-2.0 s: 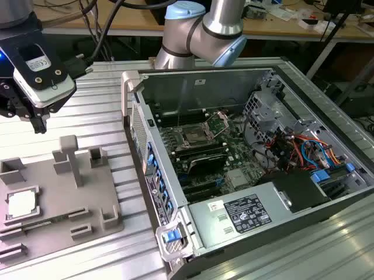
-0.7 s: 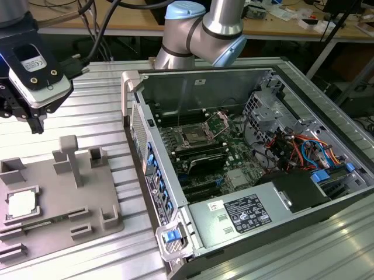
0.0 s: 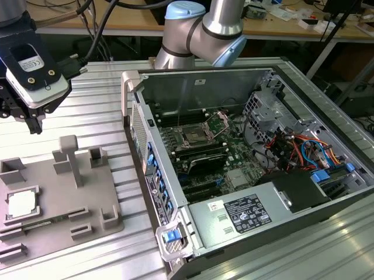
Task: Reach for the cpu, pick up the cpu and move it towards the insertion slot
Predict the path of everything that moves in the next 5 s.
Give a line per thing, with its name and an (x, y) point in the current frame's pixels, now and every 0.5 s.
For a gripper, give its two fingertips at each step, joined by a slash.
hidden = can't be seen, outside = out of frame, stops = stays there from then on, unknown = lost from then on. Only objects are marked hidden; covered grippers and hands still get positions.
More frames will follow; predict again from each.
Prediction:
gripper: (38, 130)/(37, 130) (38, 130)/(37, 130) (37, 130)/(37, 130) (34, 131)/(34, 131) (31, 131)/(30, 131) (24, 132)/(24, 132) (19, 133)/(18, 133) (11, 134)/(11, 134) (4, 135)/(4, 135) outside outside

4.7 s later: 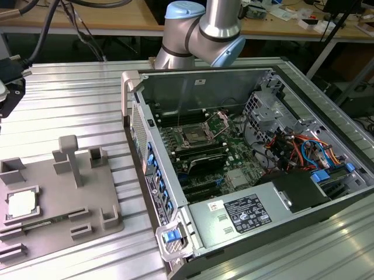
gripper: outside outside outside outside outside outside outside outside outside outside (1, 157)/outside

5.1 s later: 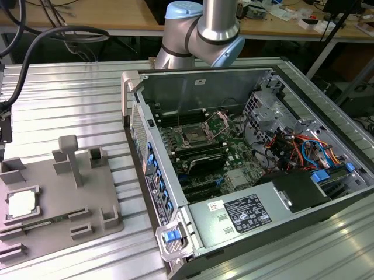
gripper: (1, 158)/outside (3, 163)/outside (6, 170)/outside (7, 171)/outside (7, 171)/outside (7, 171)/outside (9, 174)/outside (15, 179)/outside stops

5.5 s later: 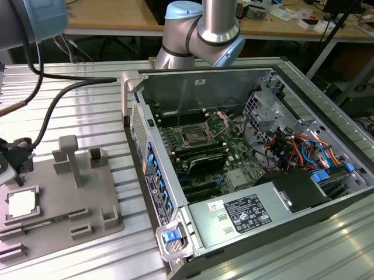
gripper: (21, 183)/outside (26, 186)/outside (28, 189)/outside (29, 190)/outside (29, 190)/outside (29, 190)/outside (32, 193)/outside (35, 195)/outside (37, 197)/(1, 206) (39, 199)/(4, 208) (40, 201)/(5, 209)

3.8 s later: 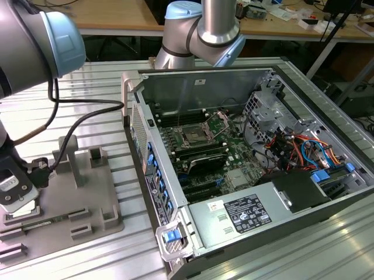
gripper: (36, 197)/outside (38, 199)/(3, 207) (40, 200)/(4, 208) (41, 202)/(6, 210) (41, 202)/(6, 210) (39, 203)/(9, 210) stops

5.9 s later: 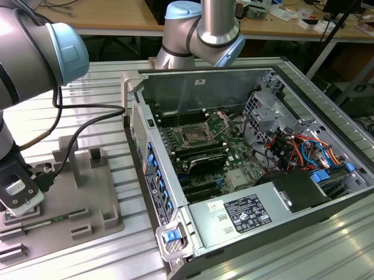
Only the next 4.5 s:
square silver CPU: (21, 201) (21, 201) (20, 201) (20, 200) (19, 199) (18, 197) (18, 197) (17, 196) (17, 195) (14, 192)
gripper: (36, 201)/(9, 207) (36, 201)/(8, 207) (36, 200)/(8, 207) (36, 200)/(8, 207) (35, 199)/(7, 206) (34, 198)/(6, 205) (34, 197)/(6, 204) (34, 197)/(6, 204) (33, 197)/(5, 203) (32, 195)/(3, 202)

